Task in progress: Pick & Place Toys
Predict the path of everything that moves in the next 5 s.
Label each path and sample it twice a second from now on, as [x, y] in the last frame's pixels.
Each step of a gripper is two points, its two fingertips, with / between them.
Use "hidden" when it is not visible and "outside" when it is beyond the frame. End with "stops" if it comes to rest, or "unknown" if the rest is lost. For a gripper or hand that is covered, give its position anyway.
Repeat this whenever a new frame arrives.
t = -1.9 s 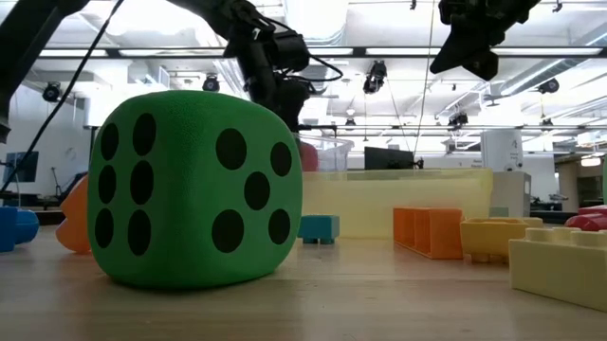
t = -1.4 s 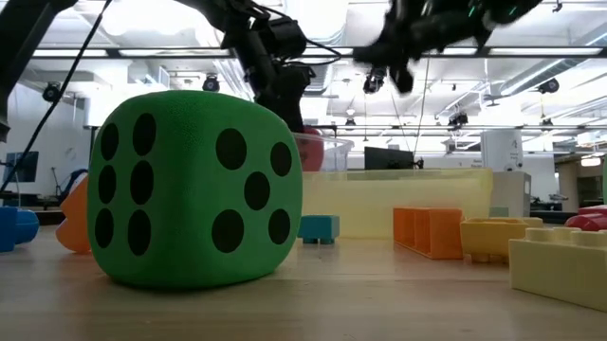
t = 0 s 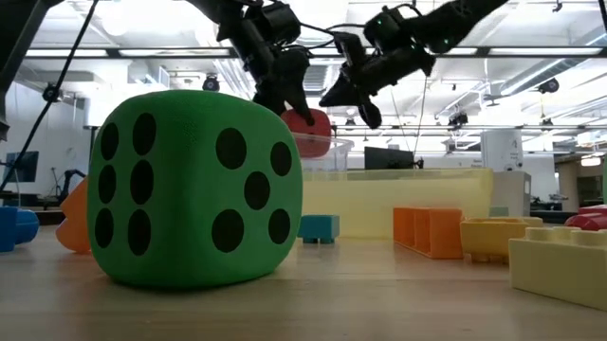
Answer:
red foam cube: [306, 134] [303, 144] [301, 147] [301, 145] hidden hidden hidden hidden hidden hidden hidden
robot's left gripper: [294, 126]/[308, 114] [292, 134]/[306, 124] [295, 140]/[311, 131] [297, 136]/[314, 126] [298, 136]/[314, 125] [285, 125]/[300, 112] [221, 104]/[236, 80] [171, 116]/[184, 92] [172, 132]/[191, 125] [229, 125]/[239, 118] [221, 146]/[232, 142]
robot's right gripper: [317, 104]/[317, 104] [307, 118]/[307, 118] [307, 122]/[307, 122] [307, 121]/[307, 121] [295, 125]/[295, 125] [308, 113]/[308, 113] [348, 94]/[348, 94] [384, 46]/[384, 46] [418, 68]/[418, 68] [401, 19]/[401, 19] [396, 13]/[396, 13]

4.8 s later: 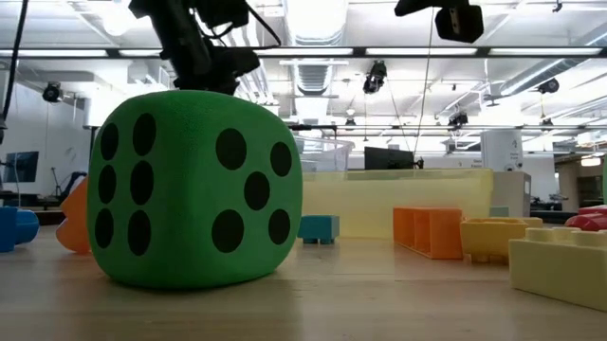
robot's left gripper: [224, 139]/[234, 135] [217, 147]/[228, 145] [211, 122]/[218, 111] [205, 114]/[211, 101] stops
robot's right gripper: [397, 14]/[397, 14] [396, 16]/[396, 16] [462, 36]/[462, 36] [540, 25]/[540, 25] outside/[497, 28] [521, 125]/[504, 144] [519, 189]/[509, 193] [534, 202]/[522, 203] [534, 238]/[523, 234] [515, 231]/[506, 228] [503, 247]/[497, 242]

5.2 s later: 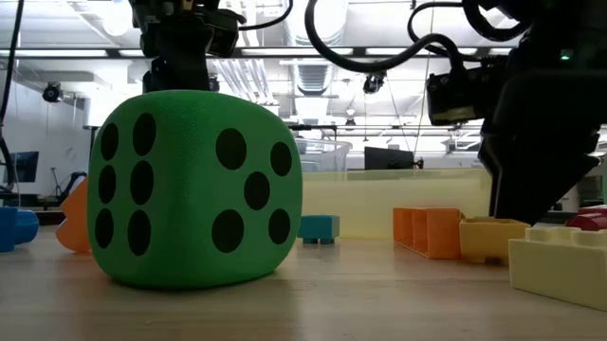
robot's left gripper: [202, 113]/[207, 100] [202, 113]/[207, 100] [206, 111]/[211, 98] [191, 110]/[195, 95] [160, 117]/[162, 103] [161, 118]/[163, 104] [161, 118]/[163, 104] [172, 150]/[180, 131] [126, 141]/[100, 92] [139, 167]/[84, 150] [141, 174]/[83, 158]
robot's right gripper: [503, 246]/[498, 243] [517, 217]/[512, 220] [437, 101]/[444, 114] [410, 171]/[415, 174] [418, 212]/[421, 212] [422, 221]/[423, 220] [415, 204]/[419, 204] [408, 123]/[420, 133] [418, 84]/[429, 101] [421, 98]/[432, 113] [422, 95]/[433, 111]

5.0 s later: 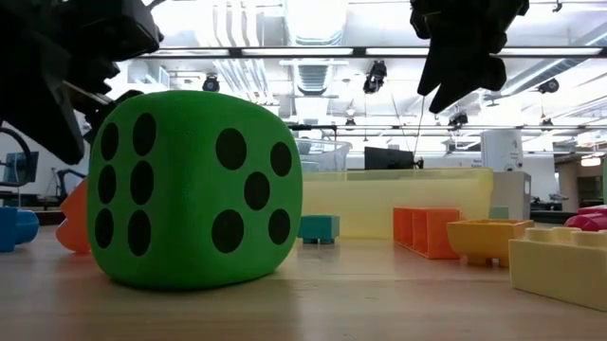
rounded orange plastic toy: [91, 214] [91, 214] [91, 214] [91, 214] [127, 186] [188, 140] [249, 94] [291, 131] [309, 178] [301, 199] [298, 204]
robot's left gripper: [141, 174]/[83, 158] [145, 176]/[84, 167] [147, 187]/[87, 180] [142, 213]/[94, 213] [126, 215]/[97, 215] [123, 148]/[98, 141] [243, 90]/[242, 76] [307, 120]/[312, 108] [305, 178]/[312, 170] [290, 199]/[296, 193] [292, 198]/[299, 191]
robot's right gripper: [422, 95]/[433, 111] [422, 95]/[433, 111] [422, 95]/[433, 111] [421, 95]/[432, 111] [421, 95]/[432, 111] [422, 95]/[433, 111] [423, 59]/[436, 79] [424, 58]/[438, 79] [419, 70]/[435, 89] [417, 65]/[433, 83] [419, 61]/[434, 79]

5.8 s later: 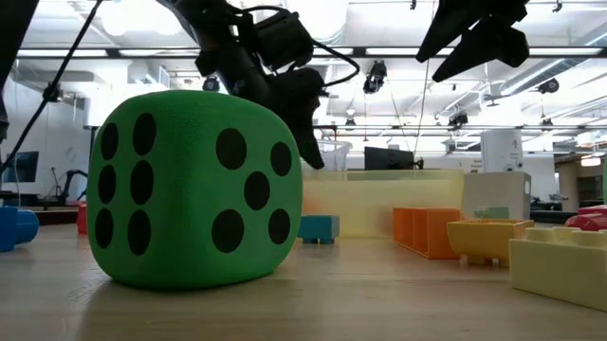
red toy brick: [98, 219] [98, 219] [98, 219] [98, 219] [98, 219] [98, 219] [97, 220] [97, 211] [161, 153] [257, 87] hidden
robot's left gripper: [299, 185]/[319, 164] [298, 149]/[316, 123] [229, 117]/[242, 100] [101, 133]/[114, 124] [93, 194]/[100, 189] [120, 198]/[122, 200] [113, 227]/[102, 237] [110, 230]/[105, 233] [164, 164]/[165, 157] [269, 141]/[279, 128] [265, 186]/[274, 176]
robot's right gripper: [419, 62]/[434, 80] [418, 62]/[433, 79] [419, 64]/[434, 81] [421, 64]/[436, 82] [420, 60]/[436, 79] [417, 50]/[432, 71] [414, 42]/[429, 64] stops

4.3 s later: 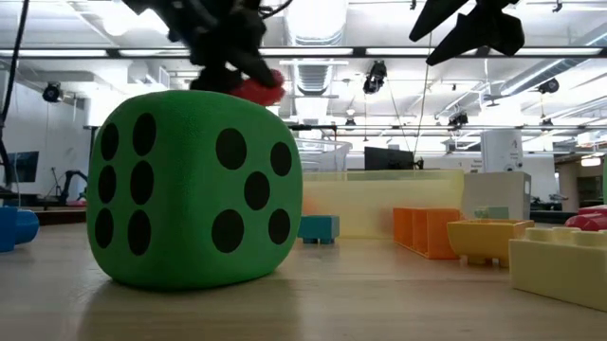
translucent yellow bin: [354, 204] [353, 204] [348, 204] [347, 204] [344, 204] [339, 204] stops
robot's left gripper: [265, 107]/[273, 91] [266, 182]/[275, 172] [263, 186]/[272, 177] [263, 186]/[271, 177] [259, 190]/[276, 171] [260, 173]/[280, 149] [136, 121]/[134, 103] outside outside outside outside
robot's right gripper: [413, 42]/[428, 63] [412, 40]/[429, 63] [412, 40]/[429, 63] [412, 40]/[429, 63] [413, 40]/[429, 63] [413, 40]/[429, 63] [416, 39]/[432, 63] [414, 22]/[428, 49] [409, 9]/[423, 36] stops

